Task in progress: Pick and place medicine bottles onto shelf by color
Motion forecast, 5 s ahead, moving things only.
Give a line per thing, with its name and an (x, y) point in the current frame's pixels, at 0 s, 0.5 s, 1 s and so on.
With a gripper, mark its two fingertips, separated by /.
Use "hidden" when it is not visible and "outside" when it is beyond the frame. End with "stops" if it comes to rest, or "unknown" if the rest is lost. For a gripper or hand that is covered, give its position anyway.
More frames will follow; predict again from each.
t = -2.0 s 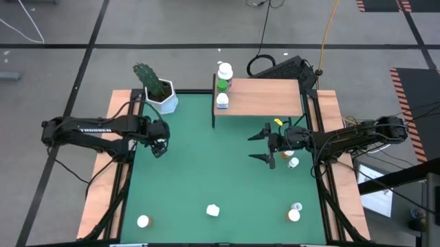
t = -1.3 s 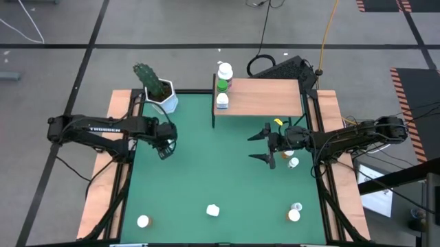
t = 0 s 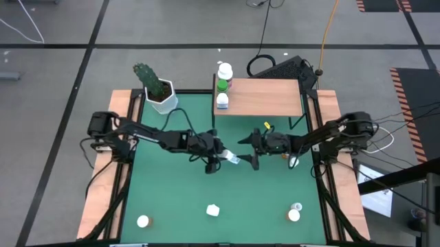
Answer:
white bottle with blue label: (231, 157) (232, 152) (234, 148) stops
robot's left gripper: (227, 150)/(227, 158) (228, 145)/(229, 153) (231, 143)/(232, 150) (232, 141)/(234, 149) (233, 140)/(234, 148) (232, 141)/(235, 153) (238, 145)/(239, 157) (232, 145)/(232, 151) stops

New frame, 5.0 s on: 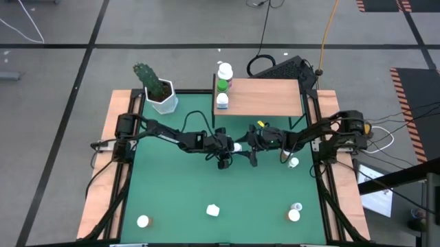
white bottle with blue label: (235, 148) (240, 142) (245, 118) (250, 85) (243, 80) stops
robot's left gripper: (235, 147)/(235, 153) (233, 145)/(234, 155) (233, 143)/(234, 155) (238, 145)/(237, 156) (239, 144)/(238, 155) (240, 142)/(239, 156) (239, 143)/(238, 157) (237, 144)/(236, 158) (225, 159)/(221, 173) (218, 199)/(213, 210) (219, 209)/(213, 222)
robot's right gripper: (234, 152)/(234, 142) (236, 149)/(236, 142) (248, 124)/(249, 116) (248, 84)/(250, 78) (240, 77)/(242, 72) (239, 79)/(242, 71) (249, 100)/(251, 91) (254, 142)/(253, 132) (251, 149)/(250, 139) (247, 162)/(247, 152) (240, 176)/(239, 165)

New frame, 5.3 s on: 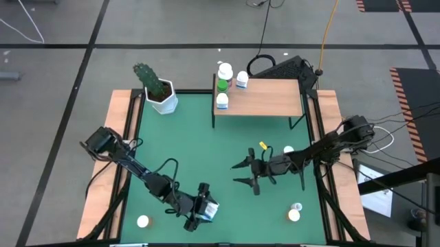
white bottle with blue label: (210, 211) (210, 211) (211, 211) (217, 213) (218, 209) (211, 202) (204, 197) (204, 197) (204, 197) (209, 194) (217, 189)
robot's left gripper: (218, 205)/(213, 222) (211, 201)/(209, 219) (208, 203)/(210, 218) (210, 202)/(213, 218) (209, 201)/(208, 209) (207, 194)/(208, 203) (206, 203)/(205, 212) (202, 194)/(200, 202) (202, 189)/(201, 204) (201, 189)/(201, 196) (217, 185)/(218, 193)
robot's right gripper: (232, 180)/(231, 169) (223, 193)/(221, 181) (221, 193)/(221, 181) (222, 192)/(222, 181) (224, 196)/(222, 184) (229, 214)/(224, 203) (216, 195)/(215, 184) (217, 196)/(216, 185) (217, 196)/(217, 185) (216, 196)/(215, 185) (219, 193)/(218, 181)

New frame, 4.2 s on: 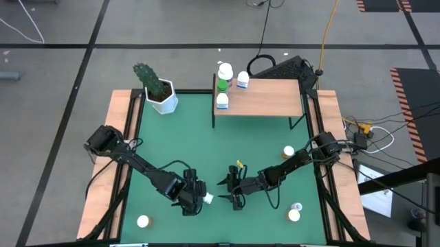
white bottle with blue label: (204, 197) (212, 192) (221, 187) (226, 185) (226, 185) (226, 185) (226, 184) (236, 149) (239, 125) (241, 101) (242, 91)
robot's left gripper: (200, 187)/(200, 200) (203, 184)/(204, 190) (220, 185)/(221, 193) (222, 181)/(223, 189) (222, 182)/(223, 190) (223, 182)/(224, 190) (223, 181)/(224, 190) (222, 172)/(224, 187) stops
robot's right gripper: (217, 196)/(217, 185) (214, 195)/(214, 184) (225, 192)/(224, 179) (233, 188)/(232, 176) (231, 191)/(230, 176) (231, 191)/(230, 179) (230, 187)/(229, 178) (239, 151)/(239, 143) (239, 116)/(241, 109) (238, 97)/(240, 91) (242, 91)/(244, 85)

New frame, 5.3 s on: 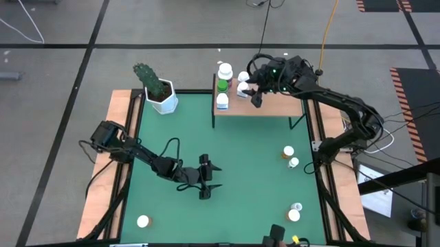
robot's left gripper: (222, 171)/(222, 185) (219, 166)/(220, 179) (206, 171)/(207, 179) (175, 199)/(172, 208) (174, 208)/(175, 217) (159, 225)/(163, 235) (141, 222)/(148, 231) (147, 223)/(154, 231) (145, 216)/(154, 223) (136, 218)/(149, 228) (127, 225)/(143, 230)
robot's right gripper: (242, 90)/(245, 82) (240, 117)/(240, 107) (247, 185)/(243, 175) (240, 193)/(237, 182) (238, 191)/(235, 180) (237, 189)/(234, 178) (235, 181)/(231, 170) (235, 179)/(231, 168) (234, 177)/(231, 166) stops

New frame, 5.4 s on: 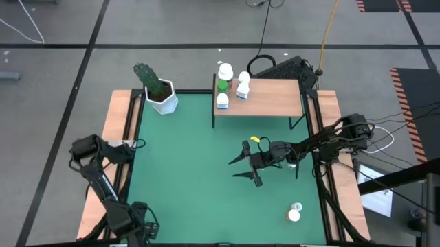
amber bottle with white cap: hidden hidden hidden (209, 194) (211, 192) (216, 187) (226, 160) (239, 119) (244, 103) stops
robot's left gripper: (126, 228)/(141, 231) (133, 224)/(143, 228) (171, 197)/(177, 204) (205, 191)/(206, 201) (213, 186)/(213, 196) (213, 185)/(214, 195) (208, 167)/(212, 180) (208, 159)/(215, 175) stops
robot's right gripper: (232, 175)/(228, 164) (232, 175)/(228, 164) (225, 190)/(220, 179) (211, 204)/(206, 188) (210, 200)/(207, 184) (211, 192)/(210, 182) (225, 166)/(226, 155) (241, 109)/(244, 100) (239, 105)/(242, 98) (241, 105)/(245, 94) (257, 116)/(262, 104)

